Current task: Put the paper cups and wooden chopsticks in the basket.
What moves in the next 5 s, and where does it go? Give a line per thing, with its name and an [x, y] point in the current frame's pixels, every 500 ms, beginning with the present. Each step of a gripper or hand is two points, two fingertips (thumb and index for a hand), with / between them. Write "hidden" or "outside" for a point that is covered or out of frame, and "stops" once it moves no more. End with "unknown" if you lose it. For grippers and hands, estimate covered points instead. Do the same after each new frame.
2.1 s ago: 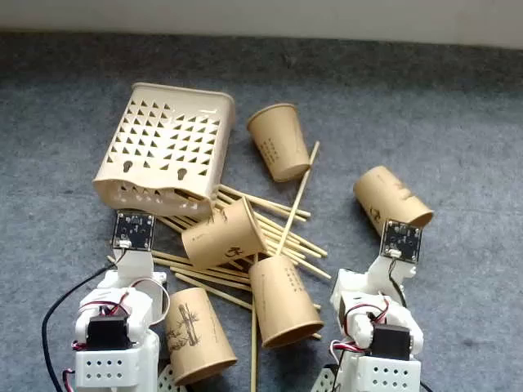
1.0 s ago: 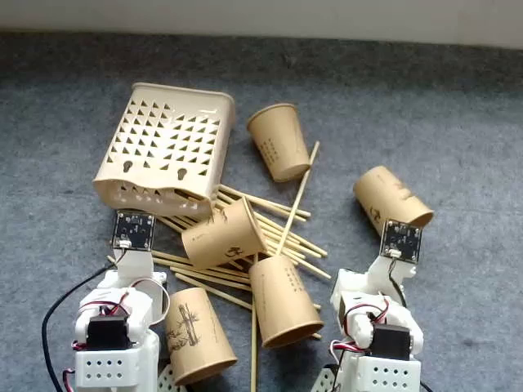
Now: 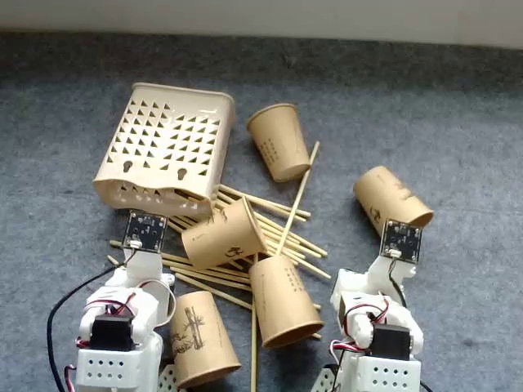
beige plastic basket: [165, 149] [165, 149] [165, 149] [165, 149] [165, 149] [165, 149] [165, 149] [166, 133] [168, 118] [171, 123] [166, 131]
left gripper: [145, 276]/[154, 277] [128, 270]/[136, 271] [112, 257]/[120, 258] [103, 241]/[111, 243] [94, 225]/[102, 229] [100, 199]/[109, 205] [114, 178]/[125, 186] [127, 169]/[136, 176] [135, 162]/[141, 168] [132, 159]/[139, 164] [127, 146]/[134, 151]

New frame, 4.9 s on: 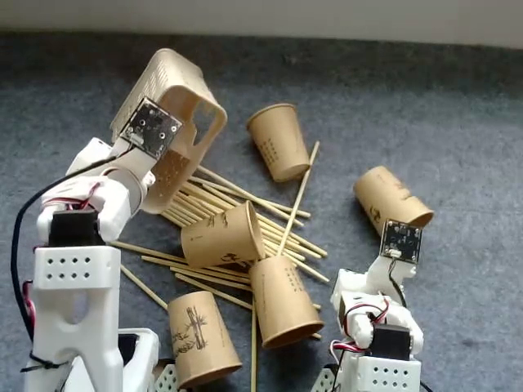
beige plastic basket: [168, 130] [160, 138] [145, 147] [125, 152] [125, 152] [125, 152] [125, 151] [126, 149] stops
brown paper cup: [225, 237] [225, 237] [221, 239] [211, 248] stops
left gripper: [128, 149]/[135, 154] [118, 139]/[129, 145] [92, 138]/[115, 151] [73, 147]/[99, 164] [55, 165]/[74, 182] [66, 166]/[82, 180] [74, 165]/[88, 178] [81, 165]/[94, 178] [96, 178]/[109, 191] [94, 185]/[107, 199] [103, 176]/[117, 192]

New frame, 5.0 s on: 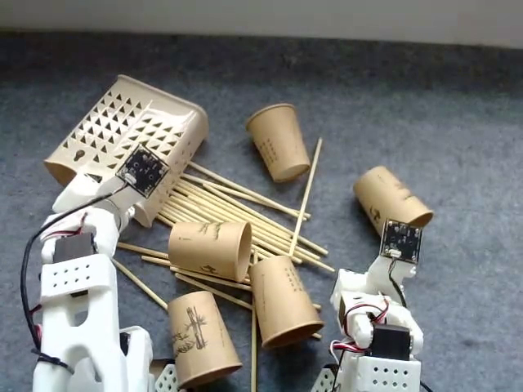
beige plastic basket: [128, 148] [128, 147] [127, 145] [127, 145] [128, 141] [130, 138] [135, 134] [136, 127] [142, 132] [146, 134] [148, 132]
left gripper: [103, 176]/[117, 192] [99, 176]/[113, 191] [95, 175]/[109, 191] [96, 179]/[110, 195] [111, 178]/[124, 195] [116, 171]/[129, 186] [127, 167]/[135, 175] [128, 159]/[135, 167] [134, 158]/[141, 166] [137, 139]/[143, 146] [136, 107]/[142, 114]

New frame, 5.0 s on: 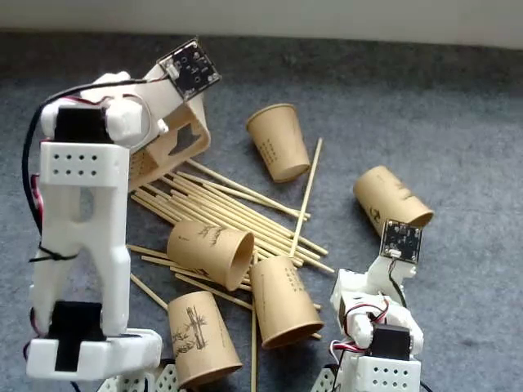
beige plastic basket: [148, 132] [150, 123] [152, 113] [148, 98] [127, 75] [125, 72] [126, 73] [126, 73] [116, 71] [117, 73] [121, 81]
left gripper: [136, 107]/[142, 114] [137, 95]/[144, 102] [138, 82]/[145, 89] [136, 67]/[144, 74] [118, 51]/[137, 58] [106, 54]/[147, 64] [110, 60]/[162, 74] [126, 62]/[163, 79] [134, 66]/[154, 78] [144, 72]/[157, 82] [146, 82]/[156, 90]
human hand: outside outside outside outside outside outside outside [45, 388]/[33, 372] [21, 390]/[35, 388] [10, 390]/[25, 390] outside

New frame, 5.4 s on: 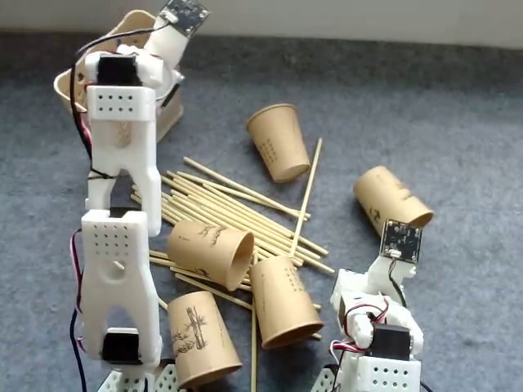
beige plastic basket: [123, 88] [167, 96] [205, 106] [219, 122] [221, 126] [224, 130] [222, 122] stops
brown paper cup: [279, 142] [284, 144] [289, 148] [301, 159] [304, 165] [306, 175] stops
brown paper cup: [203, 340] [203, 340] [204, 339] [208, 337] [221, 332] stops
wooden chopstick: [305, 203] [311, 203] [319, 203] [332, 205] [335, 205] [339, 206] stops
left gripper: [148, 89]/[155, 96] [188, 99]/[195, 106] [223, 112]/[229, 120] [235, 134]/[240, 142] [234, 140]/[238, 148] [229, 146]/[233, 154] [223, 114]/[232, 129] [199, 87]/[231, 119] [139, 86]/[185, 105] [119, 127]/[141, 136] [97, 166]/[109, 168]

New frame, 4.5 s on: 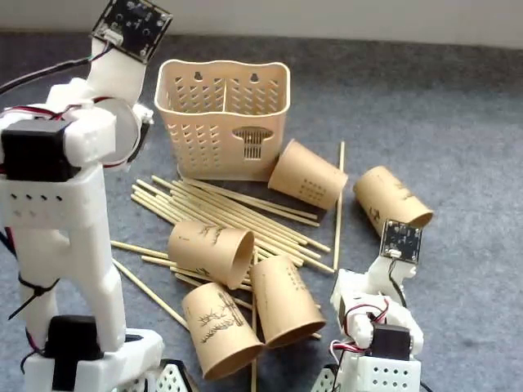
left gripper: [119, 127]/[141, 136] [97, 166]/[109, 168] [99, 210]/[109, 211] [104, 228]/[113, 228] [109, 245]/[118, 246] [114, 263]/[123, 264] [119, 264]/[128, 265] stops
right gripper: [360, 278]/[368, 280] [360, 278]/[368, 280] [360, 278]/[368, 280] [360, 278]/[368, 280] [360, 278]/[368, 280] [360, 278]/[368, 280] [360, 278]/[368, 280] [364, 279]/[372, 281] [383, 282]/[391, 285] [387, 258]/[395, 261] [381, 251]/[390, 252]

